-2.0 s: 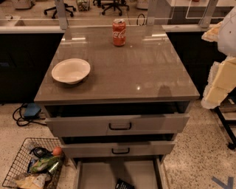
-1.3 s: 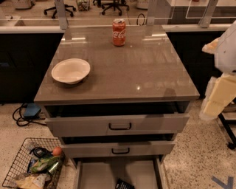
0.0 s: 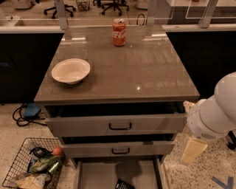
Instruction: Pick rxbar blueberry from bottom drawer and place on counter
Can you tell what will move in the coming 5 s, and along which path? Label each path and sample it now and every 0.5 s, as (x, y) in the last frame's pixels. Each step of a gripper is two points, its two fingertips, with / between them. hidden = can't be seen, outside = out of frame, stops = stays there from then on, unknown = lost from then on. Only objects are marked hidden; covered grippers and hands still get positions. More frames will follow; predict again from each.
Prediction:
robot gripper: (184, 162)/(185, 103) (176, 174)/(179, 116) (175, 182)/(178, 123) (168, 183)/(173, 129) (159, 188)/(167, 140) (150, 188)/(159, 150) (140, 188)/(149, 156) (137, 188)/(147, 156) (133, 188)/(145, 155) (131, 188)/(142, 156) (129, 188)/(141, 159)

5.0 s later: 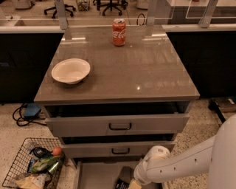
robot gripper: (129, 188)/(141, 159) (126, 188)/(138, 169) (123, 188)/(135, 180) (121, 188)/(133, 180) (119, 188)/(131, 179) (118, 188)/(130, 178) (117, 188)/(128, 176) (117, 188)/(129, 174) stops

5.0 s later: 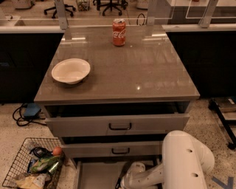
dark blue rxbar snack bar: (125, 187) (125, 187) (125, 187) (125, 187) (125, 187) (124, 183) (125, 181) (131, 181) (138, 180) (138, 178) (139, 175)
robot gripper: (118, 188)/(130, 174) (119, 188)/(130, 174) (119, 188)/(129, 175) (120, 188)/(125, 182) (119, 188)/(123, 183) (116, 185)/(121, 179) (117, 182)/(122, 174) (123, 182)/(129, 171) (131, 179)/(136, 168) (131, 178)/(136, 167) (131, 174)/(137, 162)

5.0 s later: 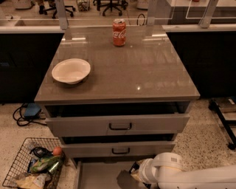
dark blue rxbar snack bar: (139, 175) (141, 170) (145, 165) (148, 158) (152, 150) (151, 148) (147, 140) (145, 134) (145, 128) (147, 121) (147, 115)
robot gripper: (131, 174)/(137, 162) (133, 170)/(139, 157) (136, 164)/(142, 151) (139, 158)/(146, 146) (142, 151)/(150, 139) (141, 148)/(149, 136) (138, 141)/(146, 129) (135, 135)/(144, 123) (135, 128)/(144, 116) (136, 122)/(145, 110) (135, 115)/(145, 103)

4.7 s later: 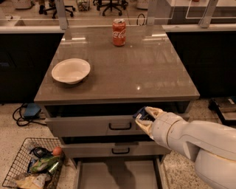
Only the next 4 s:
dark blue rxbar snack bar: (147, 119) (147, 112) (146, 106) (143, 94) (137, 82) (131, 72) (129, 65) (133, 58) (133, 55)
robot gripper: (136, 120)/(146, 108) (135, 113)/(145, 101) (133, 106)/(144, 93) (131, 95)/(142, 82) (125, 83)/(136, 70) (119, 71)/(130, 59) (117, 62)/(128, 51) (121, 54)/(131, 45) (121, 51)/(132, 42)

